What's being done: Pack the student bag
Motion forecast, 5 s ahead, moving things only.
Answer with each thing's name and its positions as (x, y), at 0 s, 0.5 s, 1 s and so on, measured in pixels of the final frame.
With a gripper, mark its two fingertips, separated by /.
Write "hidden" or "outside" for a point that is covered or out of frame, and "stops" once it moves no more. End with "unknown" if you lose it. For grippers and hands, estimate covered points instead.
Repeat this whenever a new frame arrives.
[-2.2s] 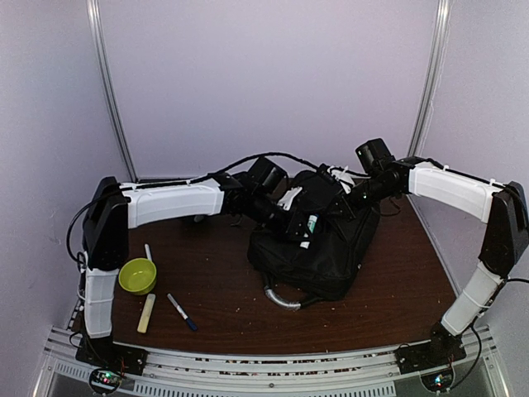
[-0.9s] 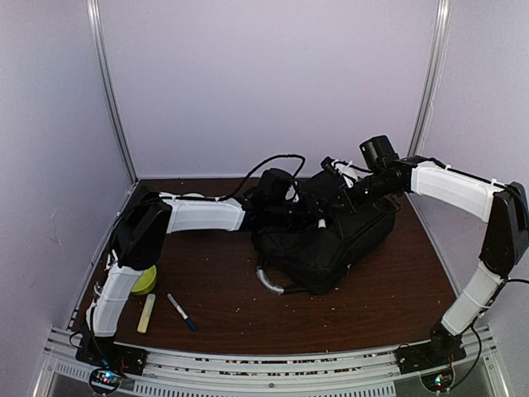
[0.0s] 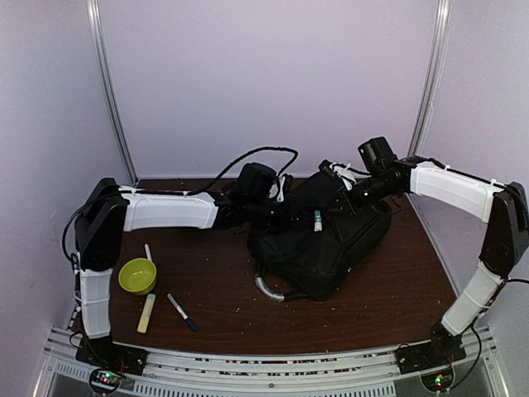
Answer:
white marker with red cap: (150, 258) (150, 258) hidden (150, 258) (150, 258) (150, 258) (151, 258) (174, 261) (232, 247) (288, 215) (306, 239)
robot's left gripper: (310, 220)/(310, 220) (331, 220)/(331, 220) (319, 226)/(319, 226) (289, 210)/(294, 210) (165, 223)/(183, 222) (138, 255)/(154, 252) (146, 252)/(153, 250) (167, 253)/(170, 252) (227, 243)/(229, 243) (301, 200)/(303, 200) (307, 229)/(309, 228)

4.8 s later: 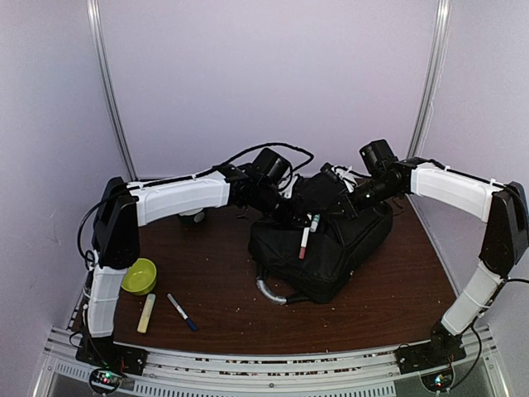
white and green glue stick: (316, 219) (317, 220) (328, 217) (327, 216) (324, 216) (323, 217) (326, 216) hidden (323, 214) (323, 214) hidden
white marker with red cap: (306, 237) (306, 243) (317, 227) (318, 222) (315, 222) (317, 220) hidden hidden (322, 213) (321, 214) hidden
robot's left gripper: (307, 226)/(309, 226) (308, 234)/(310, 233) (326, 214)/(329, 213) (317, 214)/(328, 211) (293, 225)/(304, 225) (302, 242)/(306, 243) (326, 223)/(327, 223) (334, 222)/(338, 222) (315, 222)/(321, 223) (303, 222)/(304, 222) (332, 221)/(333, 221)

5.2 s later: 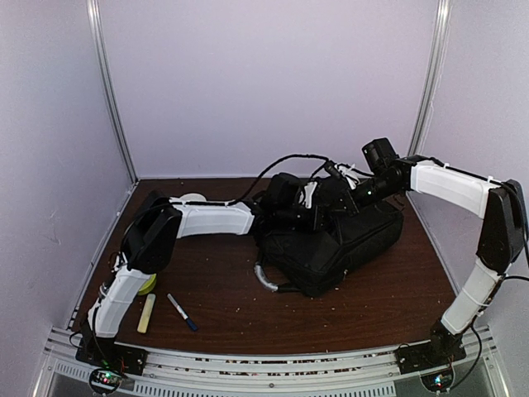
white marker with blue cap: (182, 312) (182, 312) (182, 312) (182, 312) (182, 312) (186, 309) (208, 297) (264, 270) (312, 245) (318, 234) (324, 222)
robot's left gripper: (335, 224)/(336, 224) (319, 224)/(324, 225) (223, 259)/(239, 260) (167, 308)/(185, 306) (176, 313)/(192, 308) (181, 313)/(187, 311) (212, 285)/(214, 285) (295, 241)/(296, 241) (311, 246)/(313, 246) (314, 224)/(315, 223) (325, 214)/(326, 213)

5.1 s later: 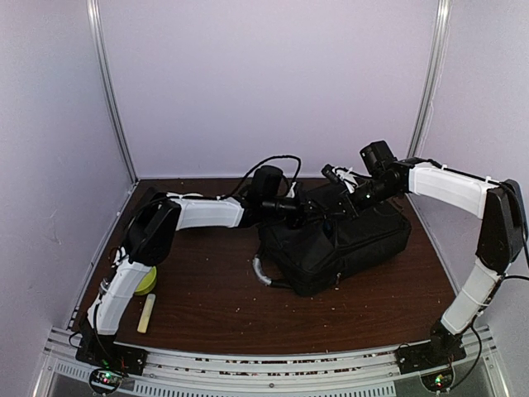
black backpack: (332, 238) (336, 237) (327, 240) (322, 242) stops
white marker with blue cap: (326, 218) hidden (316, 223) stops
pale yellow highlighter: (146, 313) (146, 313) (146, 313) (146, 313) (146, 313) (146, 313) (146, 313) (152, 313) (230, 270) (302, 220) (305, 230)
robot's left gripper: (327, 215)/(328, 213) (331, 216)/(332, 212) (316, 223)/(321, 216) (301, 227)/(309, 222) (215, 259)/(227, 261) (134, 311)/(157, 314) (134, 323)/(155, 323) (150, 323)/(159, 323) (224, 285)/(232, 285) (303, 236)/(309, 234) (309, 252)/(315, 249)

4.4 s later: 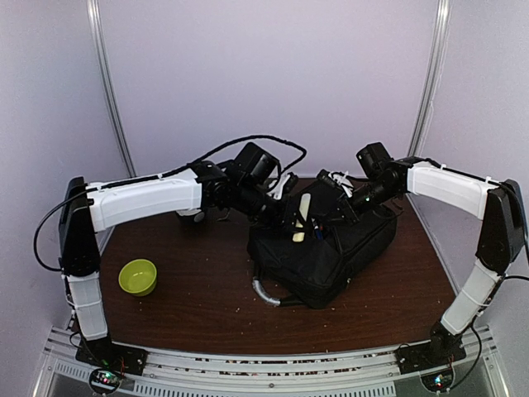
black backpack: (321, 243) (321, 243) (321, 243) (327, 242) (335, 239) (332, 240) (326, 243) (324, 243) stops
pale yellow highlighter: (302, 218) (304, 227) (306, 237) (317, 220) (327, 217) (324, 218) (316, 221) (313, 221) (313, 221) (313, 221) hidden
robot's left gripper: (299, 231)/(306, 230) (308, 251)/(315, 248) (305, 252)/(311, 248) (318, 227)/(323, 222) (329, 224)/(336, 215) (318, 226)/(327, 215) (309, 231)/(321, 223) (308, 227)/(316, 224) (300, 233)/(300, 233) (324, 230)/(324, 230) (313, 236)/(315, 235)

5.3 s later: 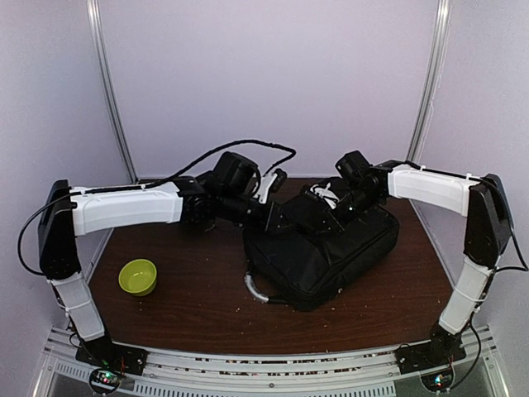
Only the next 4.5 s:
black backpack: (320, 245) (320, 245) (322, 245) (322, 245) (323, 245) (323, 245) (321, 245) (315, 245) (310, 244) (307, 244)
robot's left gripper: (285, 225)/(294, 226) (239, 225)/(253, 224) (254, 225)/(263, 223) (259, 229)/(267, 226) (262, 229)/(266, 227) (264, 229)/(265, 228) (261, 231)/(262, 231) (249, 234)/(250, 233) (248, 233)/(249, 233) (213, 220)/(230, 217)
robot's right gripper: (313, 236)/(314, 234) (315, 234)/(319, 227) (295, 216)/(294, 207) (290, 222)/(289, 215) (285, 225)/(283, 215) (284, 226)/(283, 224) (296, 232)/(296, 231) (316, 258)/(315, 257) (319, 265)/(318, 264) (341, 238)/(339, 222)

